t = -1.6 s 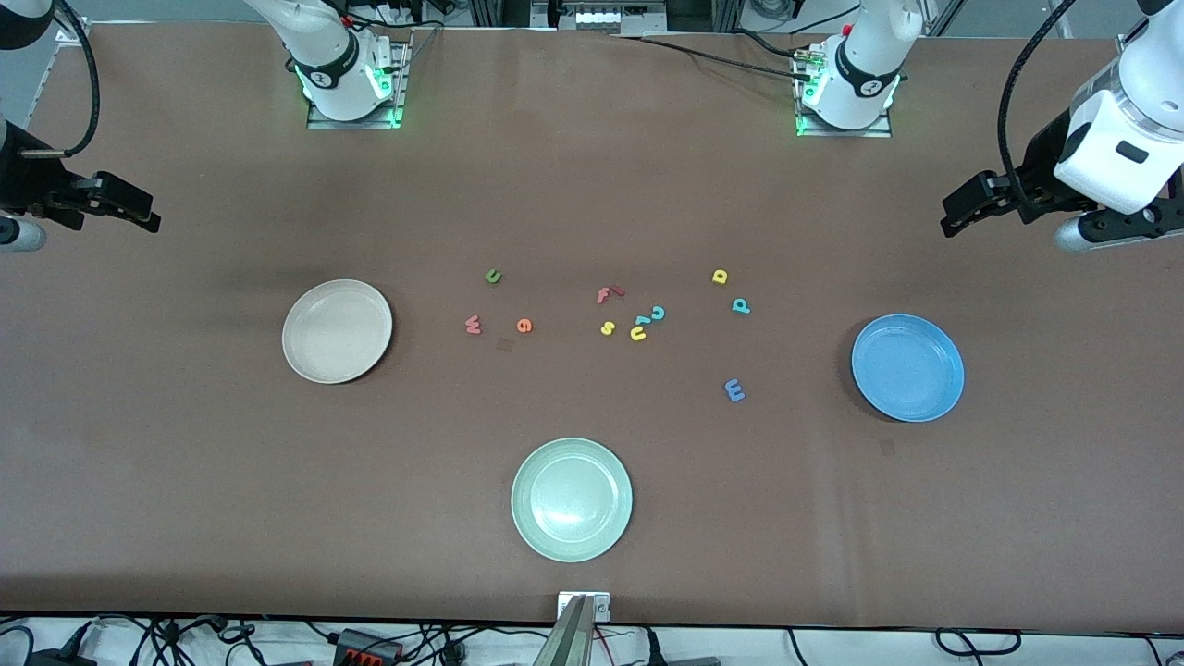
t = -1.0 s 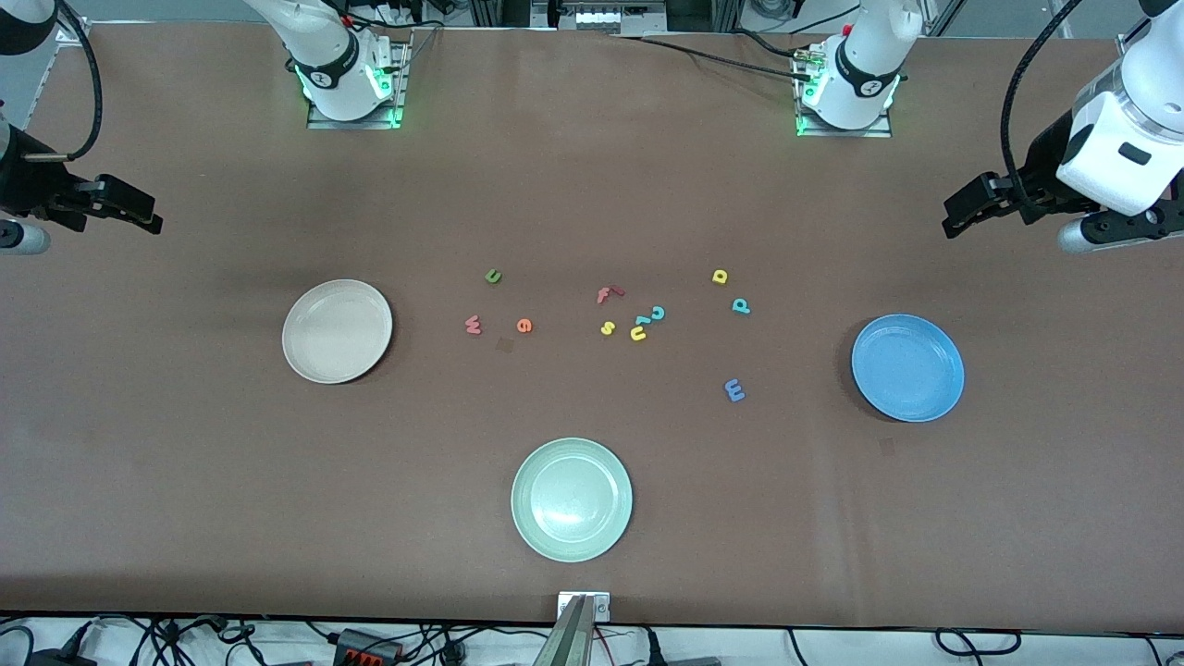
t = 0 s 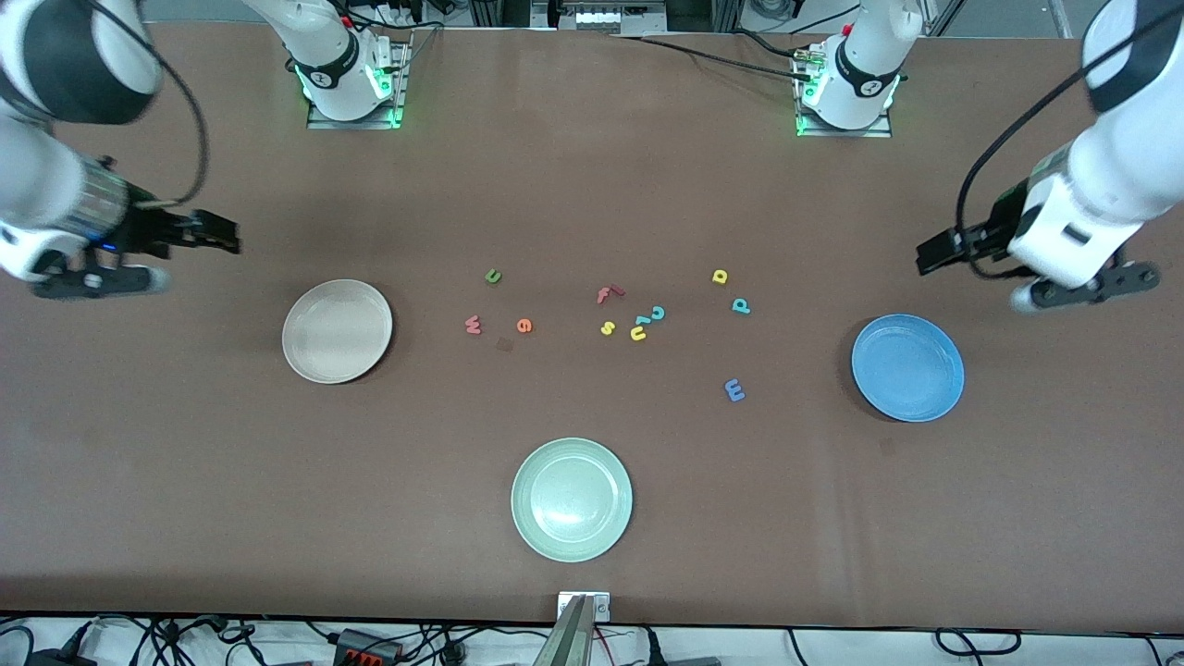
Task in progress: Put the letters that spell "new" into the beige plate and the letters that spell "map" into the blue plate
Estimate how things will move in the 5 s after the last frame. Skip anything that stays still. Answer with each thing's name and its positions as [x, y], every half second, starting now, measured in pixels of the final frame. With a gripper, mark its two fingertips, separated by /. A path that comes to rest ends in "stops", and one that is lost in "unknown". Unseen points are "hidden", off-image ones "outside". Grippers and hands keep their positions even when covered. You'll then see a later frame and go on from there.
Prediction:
robot's left gripper: [922, 267]/[988, 255] [798, 322]/[855, 319] [726, 373]/[776, 370] [721, 393]/[762, 384] [730, 393]/[743, 389] [752, 389]/[766, 386] [836, 385]/[852, 385] [897, 375]/[913, 376] [899, 360]/[914, 361] [879, 359]/[910, 362] [840, 336]/[893, 342]
robot's right gripper: [174, 254]/[237, 249] [305, 302]/[361, 293] [407, 315]/[459, 310] [439, 324]/[486, 321] [457, 325]/[493, 323] [457, 325]/[491, 323] [458, 326]/[488, 323] [466, 328]/[479, 327] [404, 335]/[418, 336] [335, 321]/[349, 323] [330, 324]/[357, 329]

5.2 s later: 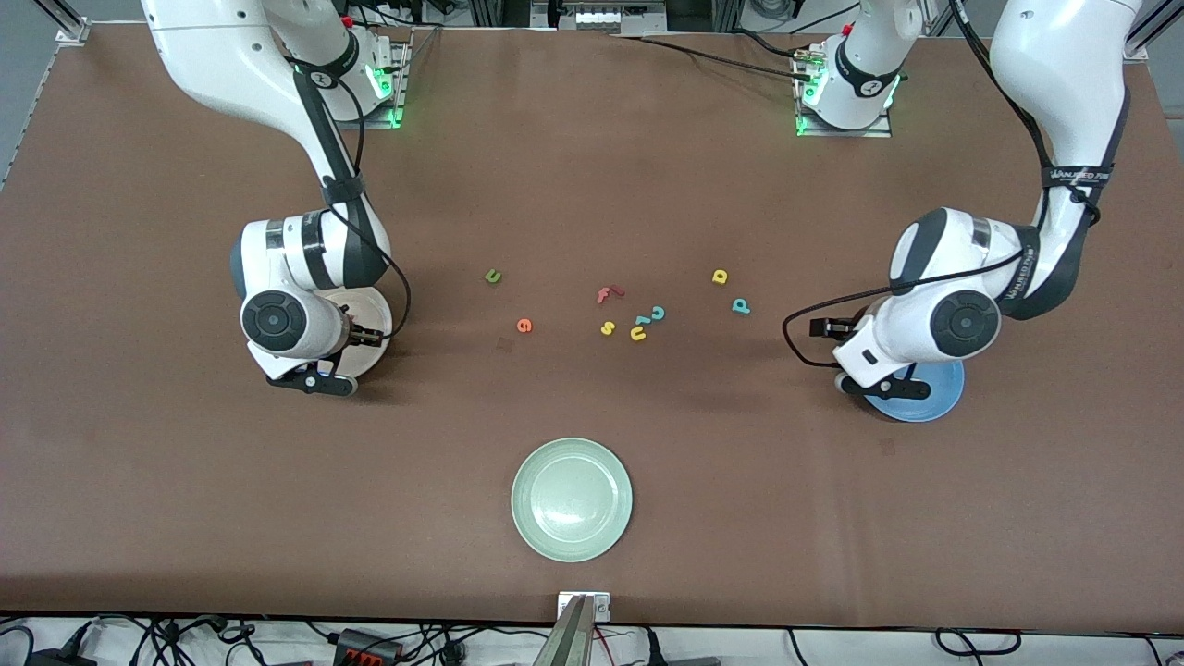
robot's left gripper: [822, 331]/[874, 335] [792, 322]/[845, 321] [737, 302]/[786, 303] [729, 303]/[764, 301] [727, 303]/[755, 303] [735, 305]/[748, 304] [757, 307]/[771, 306] [844, 331]/[860, 332] [899, 352]/[913, 355] [882, 346]/[925, 355] [825, 320]/[877, 331]
robot's right gripper: [327, 332]/[367, 338] [401, 331]/[453, 331] [469, 325]/[512, 326] [496, 325]/[530, 327] [506, 328]/[538, 330] [511, 328]/[541, 330] [519, 329]/[536, 330] [494, 343]/[508, 345] [361, 330]/[376, 332] [360, 314]/[375, 317] [338, 318]/[372, 323]

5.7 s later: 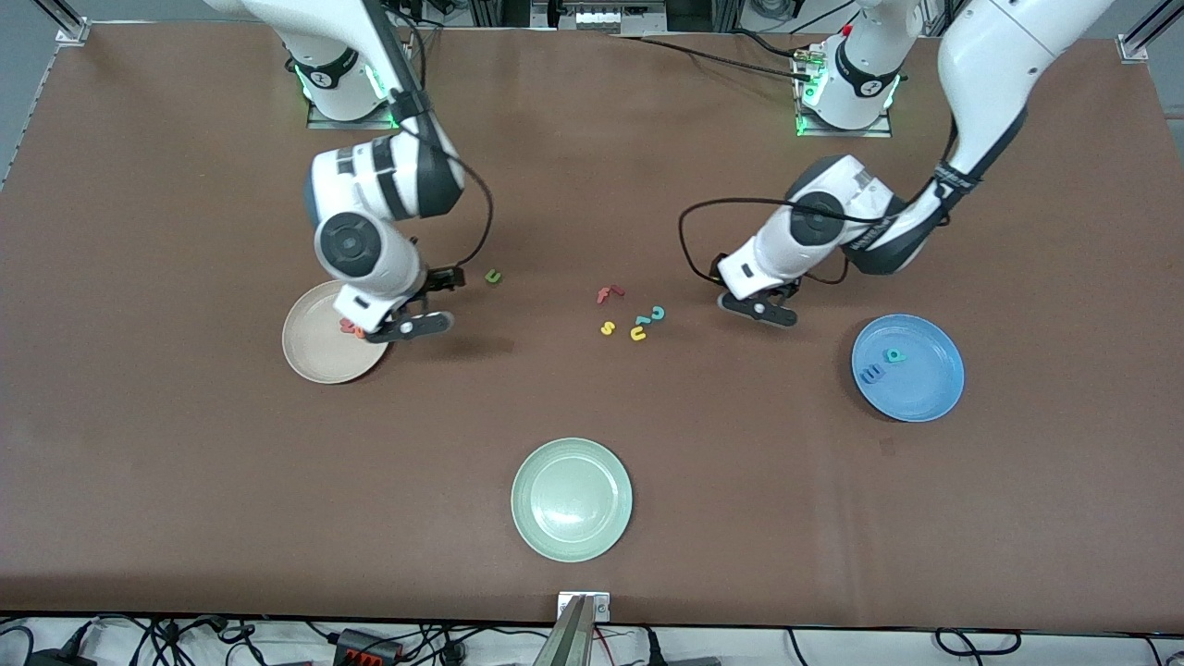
green letter n: [492, 278] hidden hidden hidden hidden hidden hidden hidden hidden [333, 326] [333, 326]
robot's left gripper: [722, 281]/[764, 293] [701, 271]/[735, 284] [710, 276]/[729, 283] [747, 295]/[760, 300] [851, 325]/[866, 333] [902, 344]/[929, 358] [903, 328]/[957, 356] [936, 308]/[1006, 336] [984, 276]/[1061, 289] [963, 250]/[1039, 261] [964, 246]/[1038, 256]
robot's right gripper: [400, 294]/[450, 285] [455, 296]/[496, 269] [474, 291]/[508, 261] [480, 291]/[506, 263] [483, 289]/[501, 270] [482, 288]/[492, 279] [400, 321]/[412, 314] [307, 320]/[321, 316] [308, 323]/[331, 317] [282, 340]/[334, 328] [264, 351]/[318, 342]

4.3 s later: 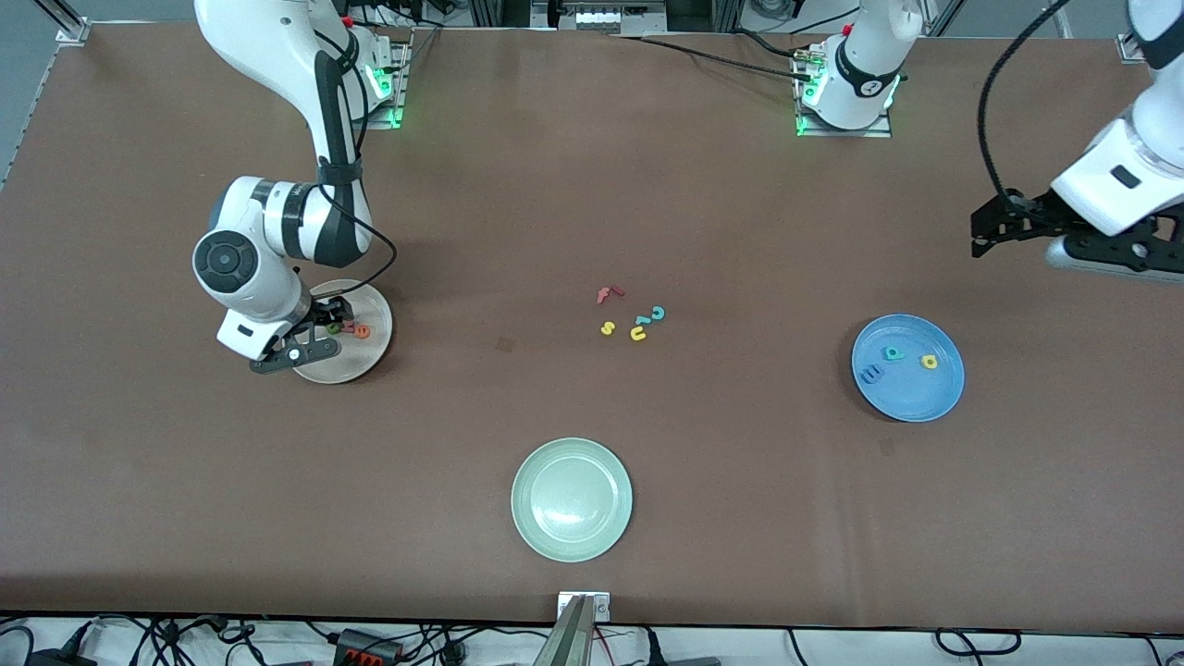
robot's right gripper: [292, 335]/[338, 324] [267, 348]/[321, 338] [283, 351]/[335, 345] [252, 341]/[309, 340] [131, 320]/[196, 327] [28, 276]/[96, 289] [16, 272]/[89, 279] [32, 251]/[103, 259] [45, 246]/[116, 253] stops

